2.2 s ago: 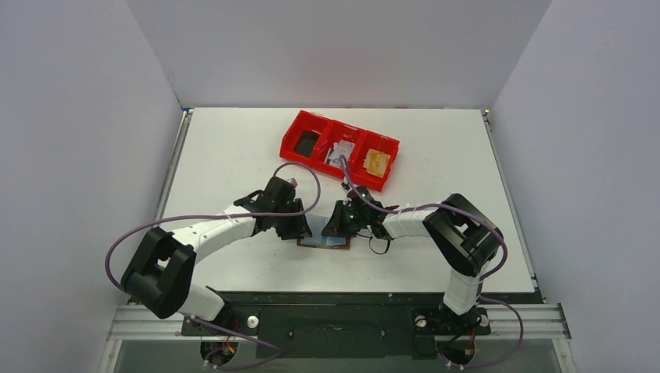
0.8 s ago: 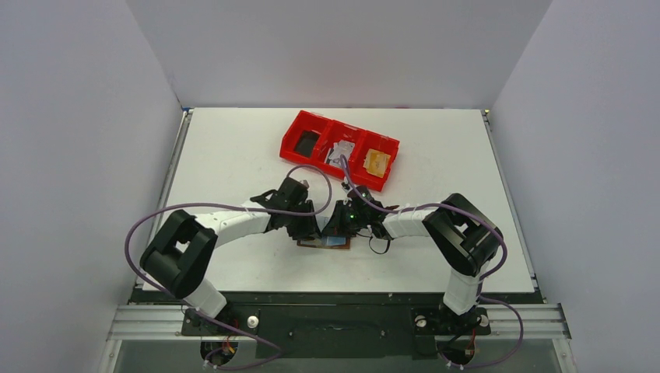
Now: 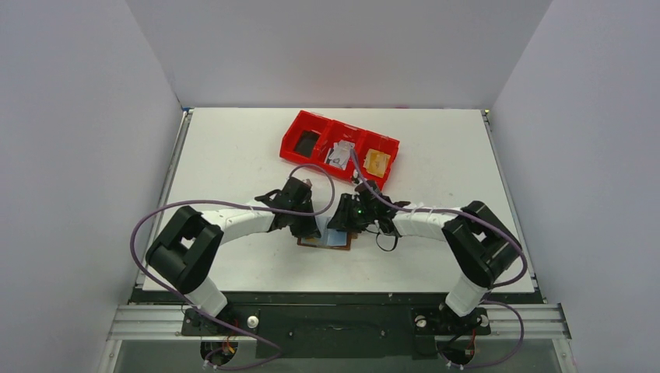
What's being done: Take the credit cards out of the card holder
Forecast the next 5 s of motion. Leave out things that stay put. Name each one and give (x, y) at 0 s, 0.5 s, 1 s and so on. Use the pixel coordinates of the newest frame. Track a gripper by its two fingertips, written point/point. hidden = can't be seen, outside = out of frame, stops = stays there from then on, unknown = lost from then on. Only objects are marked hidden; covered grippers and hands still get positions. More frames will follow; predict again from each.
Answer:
robot's left gripper: (319, 235)/(320, 235) (323, 233)/(325, 233) (329, 235)/(332, 234) (332, 236)/(344, 236) (334, 230)/(349, 230) (322, 212)/(336, 211) (305, 224)/(316, 222) (303, 229)/(309, 228) (305, 232)/(308, 231) (307, 234)/(308, 234) (313, 234)/(314, 233)
robot's right gripper: (329, 225)/(337, 227) (346, 224)/(353, 225) (350, 228)/(352, 228) (343, 223)/(344, 223) (343, 222)/(344, 223) (344, 223)/(346, 224) (348, 209)/(358, 211) (324, 227)/(327, 227) stops

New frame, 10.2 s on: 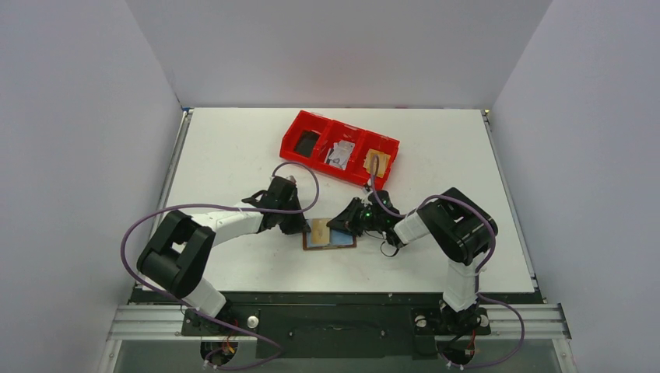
robot's right gripper: (328, 223)/(329, 225) (330, 223)/(331, 224) (333, 224)/(335, 225) (337, 223)/(338, 224) (337, 222)/(340, 224) (332, 226)/(336, 228) (331, 228)/(333, 230) (330, 231)/(331, 231) (334, 230)/(335, 230) (338, 230)/(339, 230) (341, 230)/(342, 230)

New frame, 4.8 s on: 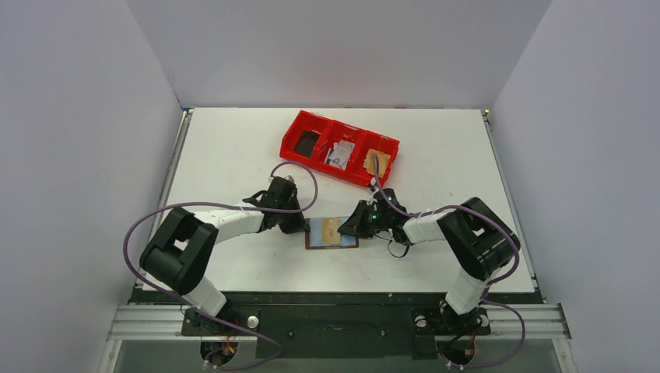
gold credit card: (331, 232) (335, 231) (339, 231) (347, 231) (352, 231) (346, 220) (339, 208) (336, 201) (338, 198) stops
robot's left gripper: (307, 229)/(308, 228) (307, 229)/(308, 228) (307, 229)/(308, 228) (307, 229)/(308, 228) (300, 231)/(306, 229) (314, 214)/(326, 210) (326, 209)/(335, 203) (330, 206)/(336, 201) (334, 200)/(334, 200) stops
robot's right gripper: (340, 230)/(341, 230) (343, 229)/(344, 230) (347, 229)/(349, 230) (357, 228)/(358, 228) (359, 227)/(361, 227) (353, 214)/(355, 215) (347, 203)/(348, 204) (344, 197)/(345, 198) (341, 193)/(349, 203) (340, 185)/(344, 191) (341, 190)/(341, 191)

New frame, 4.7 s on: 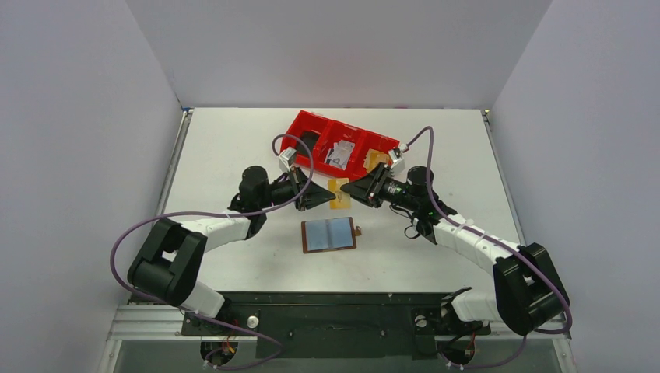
gold credit card: (339, 194) (339, 199) (358, 181) (374, 165) stops
robot's left gripper: (335, 196)/(335, 195) (335, 201)/(337, 196) (321, 199)/(328, 194) (311, 211)/(321, 207) (310, 212)/(320, 209) (311, 208)/(321, 205) (311, 208)/(321, 204) (292, 202)/(303, 197) (283, 208)/(294, 203) (281, 214)/(292, 208) (280, 215)/(292, 210)
robot's right gripper: (341, 187)/(342, 190) (340, 193)/(341, 194) (355, 188)/(356, 189) (374, 160)/(376, 161) (375, 154)/(377, 155) (373, 150)/(378, 153) (372, 147)/(384, 154) (346, 179)/(360, 184) (320, 220)/(335, 221) (314, 234)/(329, 234) (312, 236)/(327, 235)

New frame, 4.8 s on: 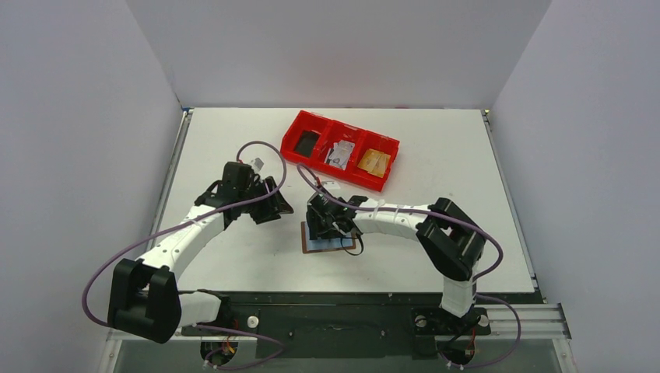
robot's left gripper: (280, 216)/(292, 210) (280, 216)/(292, 210) (280, 217)/(292, 211) (285, 220)/(294, 215) (299, 229)/(300, 228) (299, 233)/(301, 233) (304, 232)/(305, 232) (308, 231)/(310, 231) (309, 231)/(310, 230) (324, 218)/(325, 218) (329, 227)/(330, 226)
robot's right gripper: (312, 236)/(327, 235) (312, 237)/(326, 235) (317, 234)/(321, 234) (318, 234)/(320, 234) (315, 233)/(317, 233) (315, 233)/(317, 233) (315, 233)/(317, 233) (312, 230)/(319, 232) (322, 223)/(332, 225) (333, 211)/(344, 213) (338, 213)/(348, 215)

